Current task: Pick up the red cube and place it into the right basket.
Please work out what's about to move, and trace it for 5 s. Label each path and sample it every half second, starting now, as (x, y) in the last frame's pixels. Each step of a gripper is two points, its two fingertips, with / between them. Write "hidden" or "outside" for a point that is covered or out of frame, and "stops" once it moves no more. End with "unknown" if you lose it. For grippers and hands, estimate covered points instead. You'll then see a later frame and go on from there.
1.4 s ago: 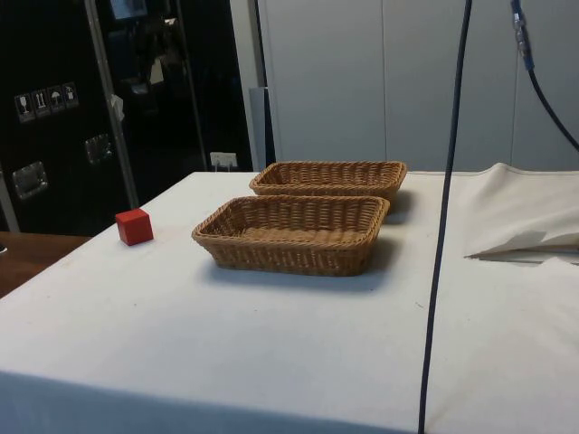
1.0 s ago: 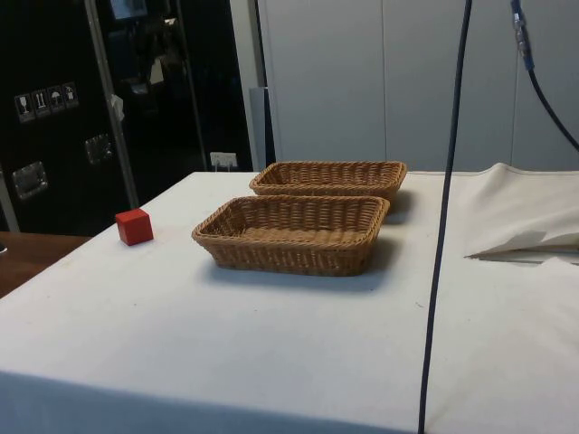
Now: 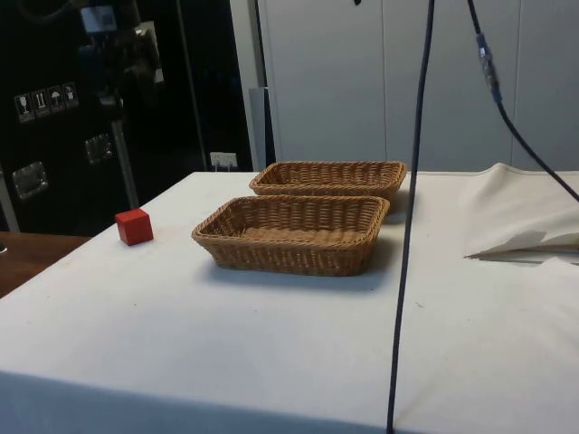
black robot gripper: (115, 120)/(151, 103) (109, 144)/(149, 127) (104, 167)/(147, 151) (101, 188)/(147, 174) (105, 204)/(151, 187) (110, 220)/(156, 201) (113, 229)/(156, 210) (114, 232)/(157, 212) (113, 236)/(156, 215) (111, 240)/(156, 219) (115, 232)/(151, 212)

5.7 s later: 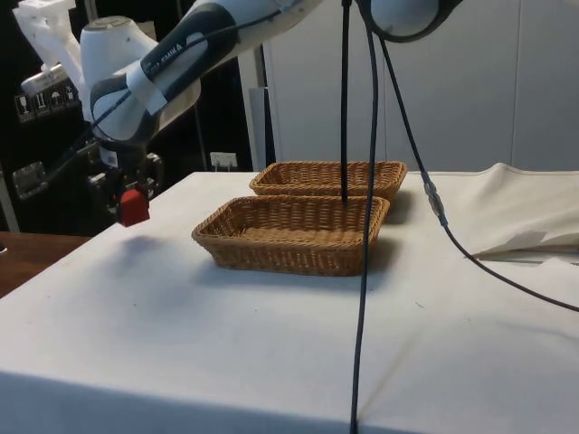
red cube: (132, 208) (131, 196) (131, 184) (130, 172) (130, 152) (130, 140) (130, 137) (142, 135) (152, 133) (162, 132) (166, 132)
black robot gripper: (120, 222)/(145, 203) (119, 209)/(145, 191) (117, 196)/(145, 179) (116, 184)/(146, 167) (117, 162)/(146, 147) (119, 150)/(146, 136) (120, 146)/(145, 132) (134, 143)/(153, 130) (145, 141)/(162, 129) (157, 139)/(171, 127) (162, 140)/(175, 128)

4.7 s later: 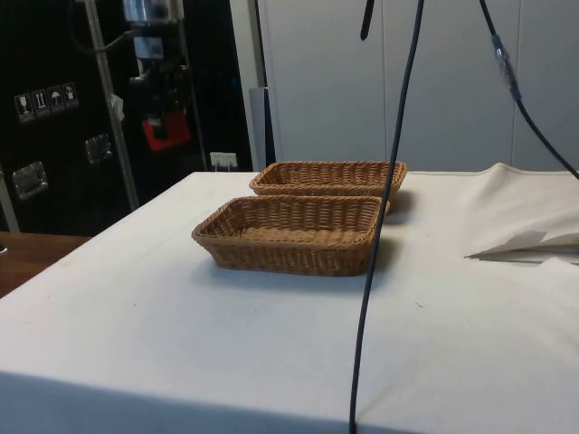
red cube: (166, 131) (173, 131) (190, 129) (209, 129) (229, 133) (250, 138) (272, 144) (296, 154) (319, 158) (337, 165) (355, 173)
black robot gripper: (161, 138)/(175, 127) (169, 139)/(180, 127) (187, 137)/(196, 125) (207, 137)/(214, 126) (228, 141)/(233, 130) (250, 145)/(252, 134) (273, 153)/(274, 142) (298, 163)/(297, 152) (319, 166)/(316, 153) (319, 163)/(318, 150) (320, 160)/(320, 147)

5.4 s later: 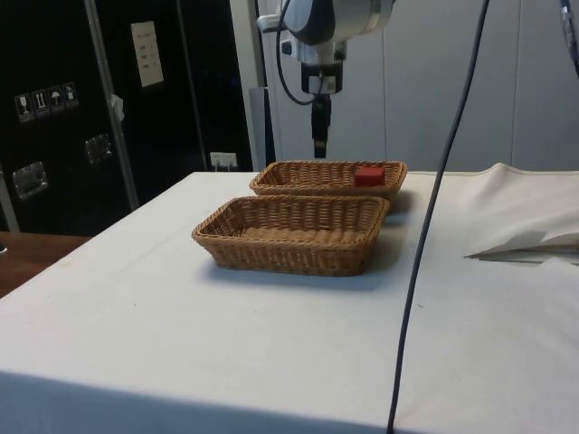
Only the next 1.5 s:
black robot gripper: (320, 157)/(321, 145) (305, 150)/(307, 139) (290, 143)/(293, 133) (275, 137)/(279, 127)

